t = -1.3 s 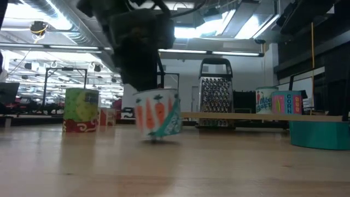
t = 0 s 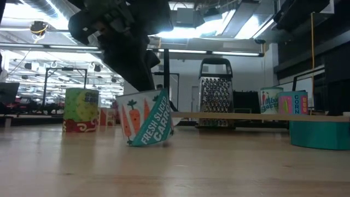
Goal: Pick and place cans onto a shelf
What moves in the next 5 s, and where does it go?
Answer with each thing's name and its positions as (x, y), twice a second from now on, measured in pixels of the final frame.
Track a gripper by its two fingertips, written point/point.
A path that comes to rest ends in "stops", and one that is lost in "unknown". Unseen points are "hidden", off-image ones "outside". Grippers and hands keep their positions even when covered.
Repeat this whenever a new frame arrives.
sliced carrots can: (145, 118) (143, 119) (142, 120) (141, 121) (141, 121) (141, 121) (141, 121) (142, 121) (146, 121) (158, 97) (197, 36)
robot's left gripper: (154, 99)/(153, 99) (157, 99)/(154, 98) (161, 79)/(159, 78) (133, 9)/(131, 6) (107, 25)/(104, 21) (108, 41)/(105, 38) stops
robot's right gripper: (282, 28)/(278, 31) (282, 28)/(278, 31) (270, 15)/(267, 18) outside/(232, 3) outside/(201, 4) (169, 27)/(158, 38) (159, 87)/(147, 91) (160, 110)/(148, 109) (155, 112)/(154, 112) (163, 102)/(163, 102) (213, 10)/(211, 11)

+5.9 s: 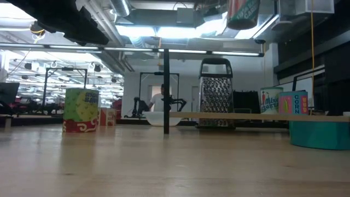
sliced carrots can: (243, 10) (245, 46) (245, 72) (246, 90) (245, 98) (244, 101) (242, 104) stops
robot's right gripper: outside (248, 39)/(248, 40) (247, 72)/(246, 72) (243, 85)/(242, 85) (243, 91)/(242, 91) (242, 100)/(242, 100) stops

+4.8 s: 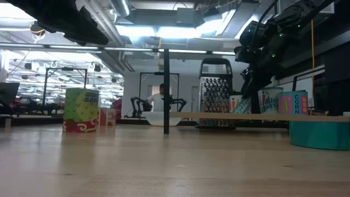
diced tomatoes can: (107, 117) (107, 117) (107, 117) (107, 117) (107, 117) (107, 117) (107, 117) (107, 117) (109, 113) (119, 96) (127, 55)
robot's left gripper: (108, 41)/(105, 38) (108, 41)/(105, 38) (123, 35)/(122, 32) (145, 48)/(147, 46) (132, 64)/(136, 64) (111, 88)/(116, 88) (112, 103)/(117, 104) (110, 110)/(115, 111) (113, 110)/(113, 110) (125, 85)/(125, 85) (128, 39)/(128, 38)
robot's right gripper: (243, 101)/(239, 101) (244, 82)/(240, 84) (254, 49)/(250, 56) (266, 36)/(257, 45) (273, 30)/(261, 40) stops

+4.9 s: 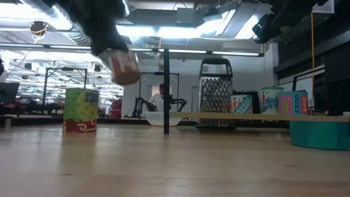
diced tomatoes can: (125, 67) (146, 15) (201, 4) (214, 55) (209, 108) (208, 123) stops
robot's left gripper: (128, 51)/(128, 51) outside outside (207, 32)/(207, 32) (201, 91)/(201, 91) (207, 103)/(204, 104) (212, 87)/(207, 88) (192, 11)/(187, 6) outside (122, 37)/(118, 32) (123, 34)/(118, 29)
robot's right gripper: (271, 31)/(260, 40) (271, 31)/(260, 40) (271, 31)/(260, 40) (271, 31)/(260, 40) (271, 30)/(260, 39) (270, 30)/(259, 39) (271, 28)/(259, 38) outside/(248, 5) outside/(233, 12) (231, 55)/(210, 64) (226, 111)/(207, 112)

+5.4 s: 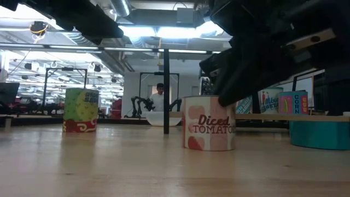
diced tomatoes can: (209, 123) (224, 84) (243, 45) (253, 51) (256, 81) (260, 99) (260, 102) (259, 102) (258, 102) stops
robot's right gripper: (218, 114)/(212, 115) (222, 98)/(221, 98) (255, 24)/(254, 25) (260, 41)/(259, 41) (259, 79)/(258, 79) (259, 93)/(258, 93) (260, 96)/(260, 96) (261, 96)/(259, 96) (262, 96)/(259, 96) (257, 83)/(254, 83) (262, 65)/(259, 67)

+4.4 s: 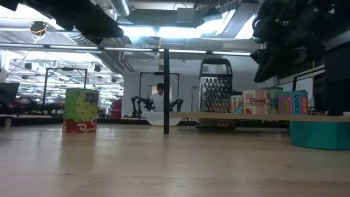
green and red can: (81, 110) (81, 110) (81, 110) (81, 110) (81, 110) (81, 110) (83, 110) (83, 105) (92, 68) (124, 25) (162, 4)
robot's left gripper: (123, 33)/(118, 28) (123, 33)/(118, 27) (136, 19)/(135, 11) (136, 24)/(138, 18) (100, 73)/(105, 72) (94, 94)/(99, 94) (93, 96)/(95, 96) (89, 93)/(89, 93) (94, 42)/(94, 41) outside outside
robot's right gripper: (257, 84)/(254, 85) (260, 68)/(257, 70) (260, 57)/(256, 60) (260, 57)/(256, 60) stops

